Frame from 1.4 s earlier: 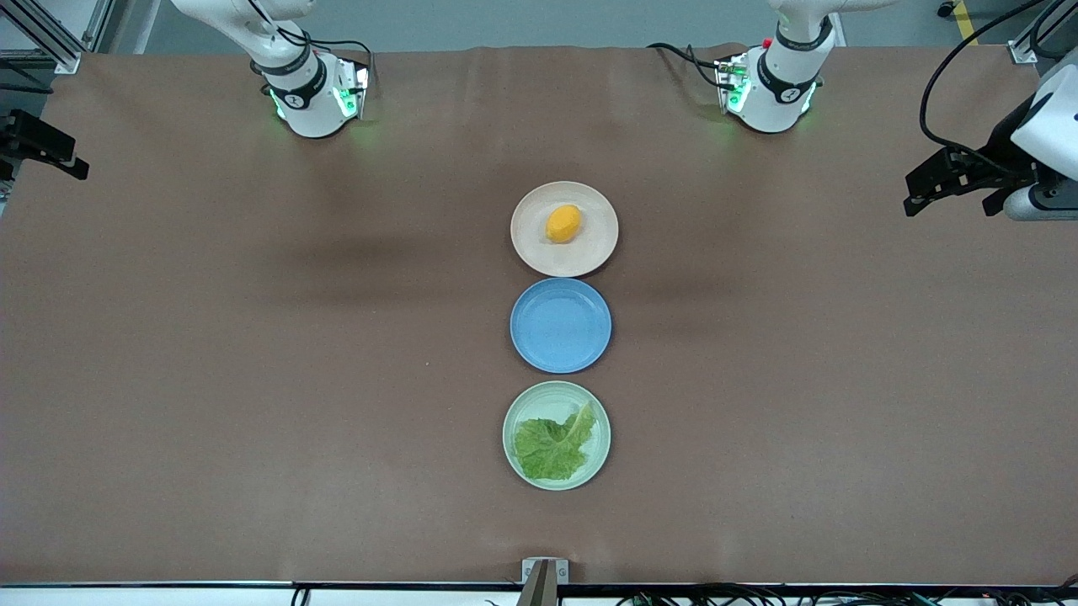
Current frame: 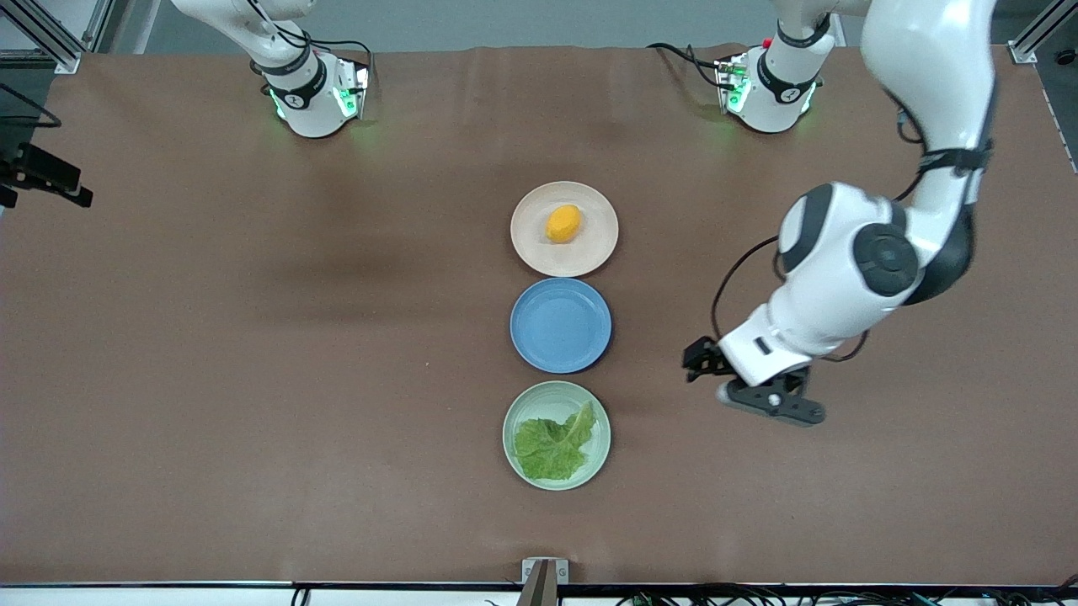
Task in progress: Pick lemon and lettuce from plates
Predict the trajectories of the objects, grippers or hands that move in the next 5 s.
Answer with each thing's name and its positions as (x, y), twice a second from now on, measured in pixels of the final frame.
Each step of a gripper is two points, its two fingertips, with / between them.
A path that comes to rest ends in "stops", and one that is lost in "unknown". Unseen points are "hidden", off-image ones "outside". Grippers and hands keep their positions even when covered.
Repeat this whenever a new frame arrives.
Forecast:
yellow lemon: (563, 222) (563, 222) (563, 222) (563, 222) (563, 222) (563, 222) (563, 225) (564, 226) (540, 244) (439, 300) (294, 351)
green lettuce leaf: (554, 444) (554, 444) (554, 444) (552, 443) (548, 442) (545, 440) (543, 447) (589, 456) (671, 435) (728, 410) (757, 394)
robot's left gripper: (692, 378)/(746, 393) (588, 399)/(628, 418) (567, 413)/(601, 432) (560, 419)/(588, 436) (565, 422)/(585, 435) (568, 426)/(572, 428) (563, 433)/(565, 434) (610, 439)/(612, 440) (701, 408)/(703, 409) (759, 389)/(761, 389) (781, 370)/(783, 370)
robot's right gripper: (20, 202)/(90, 201) (64, 263)/(126, 263) (212, 254)/(268, 268) (409, 233)/(456, 255) (510, 217)/(549, 239) (536, 213)/(571, 235) (544, 208)/(578, 230) (548, 215)/(575, 233) (535, 232)/(557, 247) (426, 295)/(454, 307) (277, 355)/(307, 359)

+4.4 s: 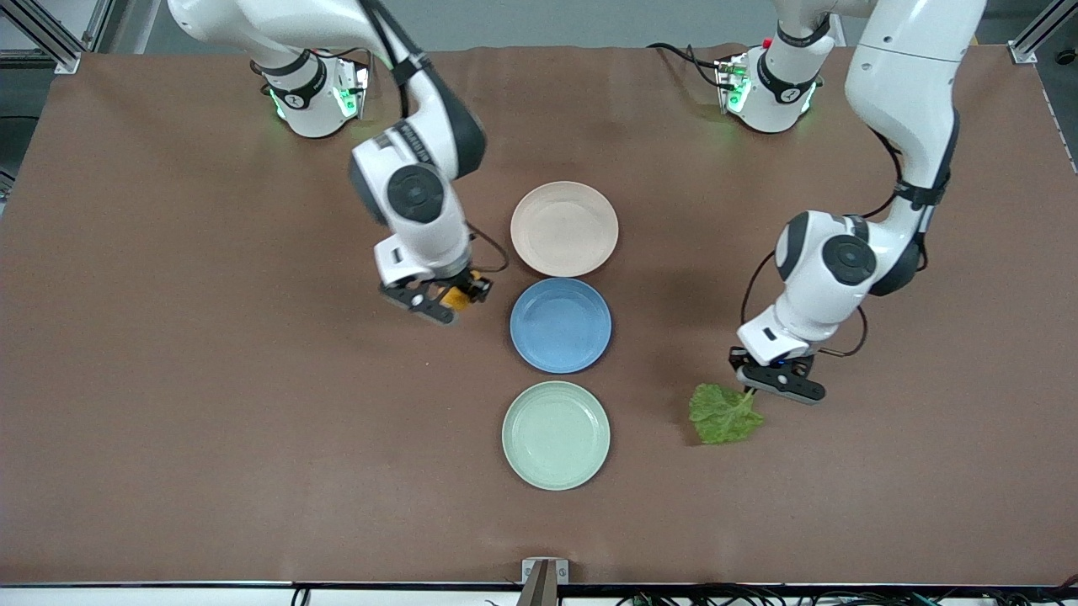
yellow lemon: (458, 293) (313, 344) (282, 362) (291, 361) (300, 353) stops
green lettuce leaf: (724, 412) (753, 396) (771, 379) (782, 371) stops
robot's left gripper: (749, 390)/(751, 391) (781, 373)/(783, 373) (800, 351)/(803, 352) (803, 346)/(811, 348) (817, 363)/(856, 372) (873, 353)/(935, 364) (950, 314)/(1020, 321) (953, 244)/(1027, 248) (936, 210)/(1009, 209) (921, 205)/(994, 205) (917, 206)/(989, 205)
robot's right gripper: (443, 285)/(471, 298) (294, 351)/(324, 356) (259, 367)/(288, 367) (282, 363)/(310, 361) (290, 351)/(317, 348) (275, 352)/(318, 348) (211, 348)/(259, 345) (130, 321)/(187, 319) (72, 307)/(135, 308) (64, 286)/(128, 287) (53, 242)/(116, 243)

